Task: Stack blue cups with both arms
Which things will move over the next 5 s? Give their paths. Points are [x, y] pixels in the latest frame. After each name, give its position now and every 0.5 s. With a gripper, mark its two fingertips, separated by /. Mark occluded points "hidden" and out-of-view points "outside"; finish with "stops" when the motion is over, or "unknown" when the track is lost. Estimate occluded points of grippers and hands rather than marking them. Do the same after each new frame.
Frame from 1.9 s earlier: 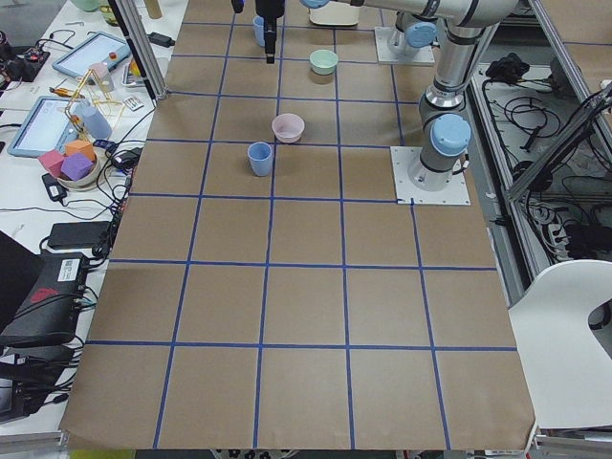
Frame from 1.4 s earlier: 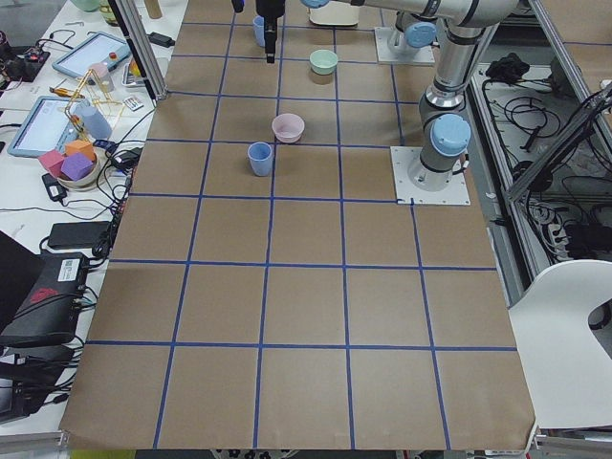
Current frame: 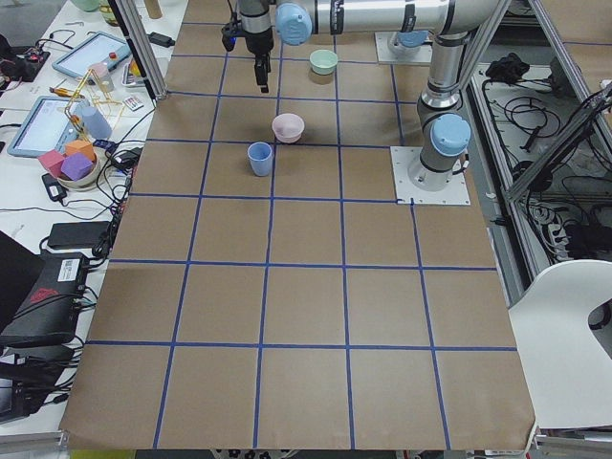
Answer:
blue cup: [260, 159] [260, 159] [260, 159] [256, 158] [256, 147] [265, 123] [274, 99] [281, 84] [285, 85] [289, 85] [291, 85]
blue cup: hidden hidden [263, 31] [263, 31] [263, 31] hidden hidden hidden hidden [259, 12] [264, 20]
left gripper: [265, 93]/[264, 88] [263, 121]/[263, 116] [261, 149]/[262, 143] [256, 151]/[257, 146] [255, 139]/[256, 135] [263, 115]/[264, 111] [271, 91]/[272, 87] [278, 76]/[279, 72] [282, 77]/[283, 72] [285, 78]/[287, 73] [289, 76]/[290, 71]
right gripper: outside outside outside outside [259, 20]/[259, 16] [259, 21]/[259, 17] [259, 22]/[259, 18] [259, 20]/[259, 16] [258, 13]/[258, 10] [257, 6]/[257, 3] [262, 11]/[262, 8]

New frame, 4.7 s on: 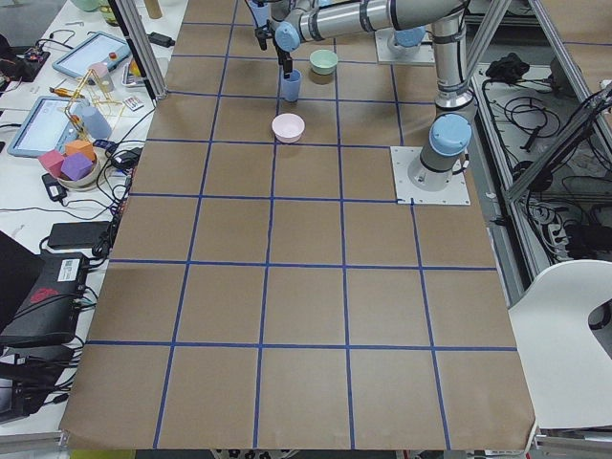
blue cup: [259, 12] [268, 24] [276, 36] [285, 48] [285, 53] [287, 60] [290, 67] [290, 70] stops
left gripper: [287, 78]/[289, 73] [290, 75]/[292, 69] [294, 71]/[294, 66] [297, 67]/[297, 62] [293, 70]/[293, 65] [290, 71]/[290, 66] stops
right gripper: [256, 4]/[256, 1] [265, 16]/[265, 13] [274, 28]/[274, 24] [283, 40]/[283, 36] [283, 45]/[283, 41] [285, 51]/[285, 47] [288, 56]/[288, 52] [287, 50]/[287, 45] [286, 43]/[286, 38] outside outside

